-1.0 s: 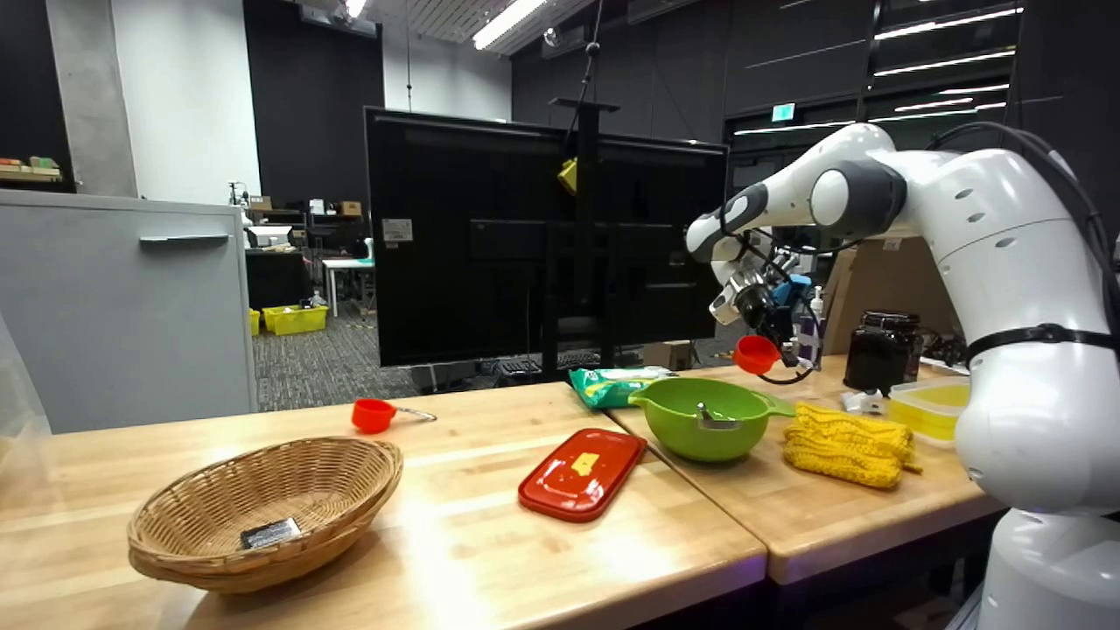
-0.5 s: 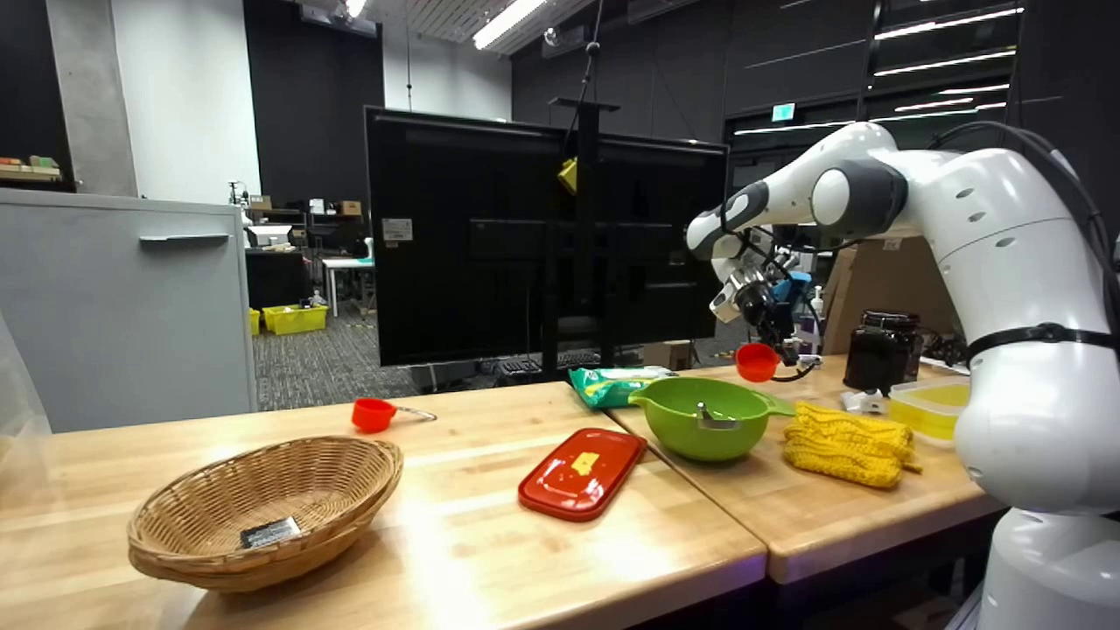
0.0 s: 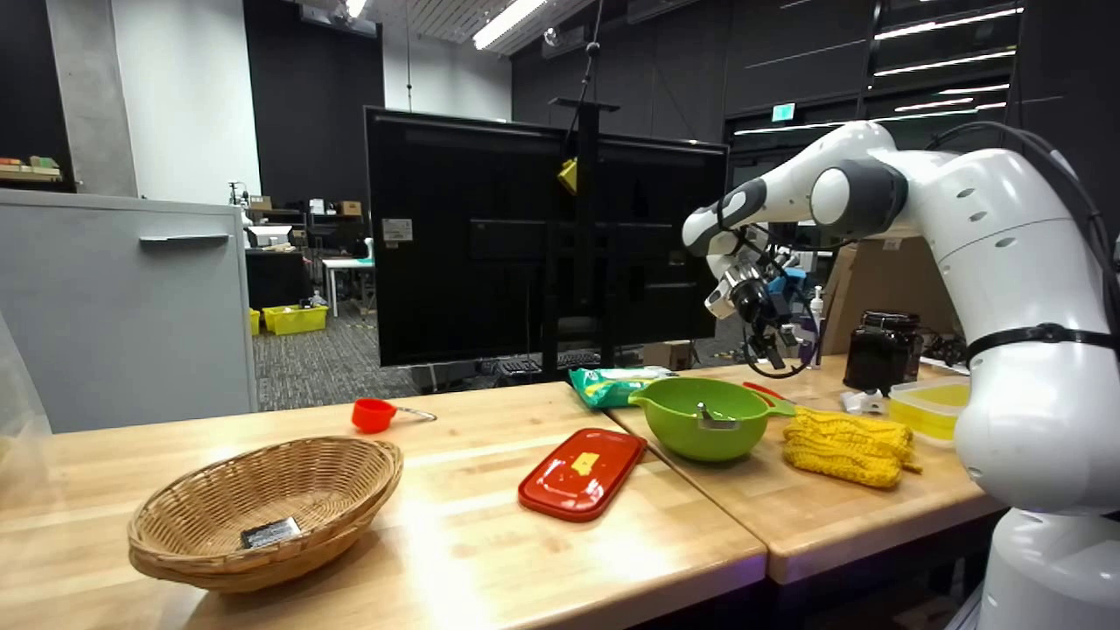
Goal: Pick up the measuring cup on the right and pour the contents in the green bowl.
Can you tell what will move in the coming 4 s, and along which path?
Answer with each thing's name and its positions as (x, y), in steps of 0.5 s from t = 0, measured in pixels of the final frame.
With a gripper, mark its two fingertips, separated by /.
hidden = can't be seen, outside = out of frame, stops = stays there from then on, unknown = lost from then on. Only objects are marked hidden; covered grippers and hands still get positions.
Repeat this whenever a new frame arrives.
gripper: (783, 366)/(794, 345) (777, 359)/(792, 331) (759, 343)/(778, 323) (729, 333)/(753, 323) (702, 328)/(732, 328) (694, 332)/(737, 329) (704, 329)/(756, 315) (713, 322)/(764, 301) (707, 323)/(752, 303)

